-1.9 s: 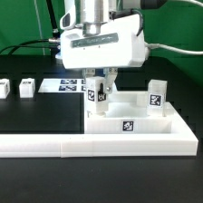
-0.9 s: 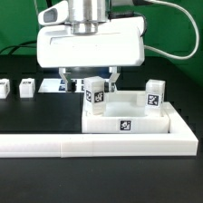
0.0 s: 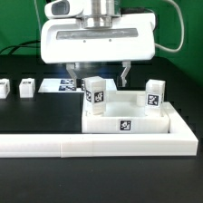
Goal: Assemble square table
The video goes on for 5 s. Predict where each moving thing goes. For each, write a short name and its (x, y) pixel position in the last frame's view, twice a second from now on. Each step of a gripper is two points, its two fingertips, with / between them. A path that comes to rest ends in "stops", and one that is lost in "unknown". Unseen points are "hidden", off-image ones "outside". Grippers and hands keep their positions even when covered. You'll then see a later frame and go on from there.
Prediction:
gripper: (83, 87)/(118, 85) (85, 86)/(119, 83) (82, 91)/(117, 88) (82, 91)/(109, 89) (88, 91)/(103, 90) (91, 91)/(105, 92) (97, 91)/(105, 93) (91, 90)/(106, 94) (80, 91)/(109, 93) (78, 92)/(112, 92) (76, 93)/(109, 91)

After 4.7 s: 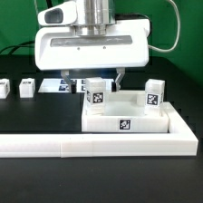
gripper: (76, 92)/(111, 91) (83, 92)/(103, 91) (85, 92)/(101, 91) (89, 92)/(103, 93) (91, 91)/(100, 93) (92, 91)/(98, 93) (88, 91)/(112, 94) (84, 92)/(117, 92) (81, 92)/(116, 91) (84, 92)/(107, 91) (89, 91)/(104, 92)

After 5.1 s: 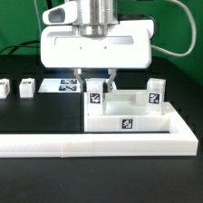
white table leg with tags: (96, 97) (97, 97) (97, 97) (97, 97) (97, 97) (97, 97) (94, 97) (92, 97) (90, 97) (87, 96) (85, 96)
white square tabletop: (126, 110) (126, 110) (126, 110) (125, 110) (125, 110) (125, 110) (124, 111) (122, 111) (120, 111) (118, 112) (117, 112)
white table leg with tags: (156, 97) (156, 97) (155, 97) (155, 97) (155, 97) (155, 97) (153, 98) (151, 99) (149, 100) (147, 101) (144, 102)
gripper: (89, 91)/(104, 92) (91, 90)/(101, 92) (94, 90)/(98, 93) (93, 90)/(108, 95) (85, 91)/(114, 93) (81, 92)/(115, 92) (81, 92)/(109, 91) (87, 91)/(102, 92) (80, 90)/(92, 92) (75, 89)/(100, 92) (70, 77)/(103, 78)

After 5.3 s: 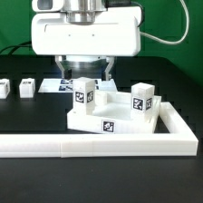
white table leg with tags: (84, 96) (84, 96) (84, 96) (84, 96) (84, 96) (84, 96) (84, 96) (86, 96) (84, 96) (80, 96) (82, 96)
white table leg with tags: (142, 102) (142, 102) (142, 102) (142, 102) (142, 102) (142, 102) (142, 102) (145, 102) (143, 102) (137, 104) (139, 102)
gripper: (70, 78)/(102, 80) (67, 82)/(98, 84) (66, 84)/(96, 86) (70, 93)/(100, 96) (71, 94)/(101, 97) (67, 96)/(96, 99) (66, 100)/(93, 103) (78, 103)/(94, 105) (81, 104)/(83, 104) stops

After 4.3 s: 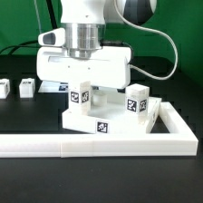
white table leg with tags: (80, 96) (80, 96) (87, 96) (94, 95) (99, 93) (111, 91) (122, 90) (131, 90) (132, 91) (139, 90) (142, 90)
white square tabletop: (113, 113) (113, 113) (116, 110) (119, 108) (110, 105) (107, 103) (109, 102) (110, 103) (107, 103) (111, 105) (114, 106)
white table leg with tags: (137, 104) (137, 104) (143, 99) (149, 93) (147, 88) (145, 83) (146, 82) (146, 81) (139, 80) hidden hidden
gripper: (80, 104)/(83, 104) (80, 104)/(82, 104) (79, 104)/(82, 104) (77, 104)/(80, 104) (74, 104)/(77, 104) (79, 106)/(82, 105) (79, 106)/(80, 105) (97, 110)/(98, 109) (95, 110)/(96, 109) (110, 112)/(110, 111) (114, 115)/(114, 114)

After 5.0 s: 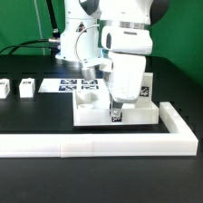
white table leg with tags: (142, 90) (140, 91) (132, 89) (135, 87) (134, 86) (130, 87) (123, 90) (119, 92) (118, 92) (124, 92) (135, 91)
white square tabletop: (114, 106) (106, 110) (95, 111) (96, 112) (95, 113) (93, 114) (91, 116) (88, 118) (86, 119) (93, 118) (107, 117)
white table leg with tags: hidden hidden (100, 82) (93, 80) (90, 80) (83, 82) (72, 86) (66, 88) (64, 89) (70, 89) (82, 88)
gripper: (114, 115)/(114, 114) (119, 118)/(117, 117) (118, 118)/(115, 117) (129, 117)/(126, 116) (127, 117)/(125, 116) (133, 117)/(130, 116) (129, 117)/(126, 116) (130, 117)/(127, 117) (129, 117)/(126, 117) (132, 117)/(129, 116) (152, 115)/(149, 114)

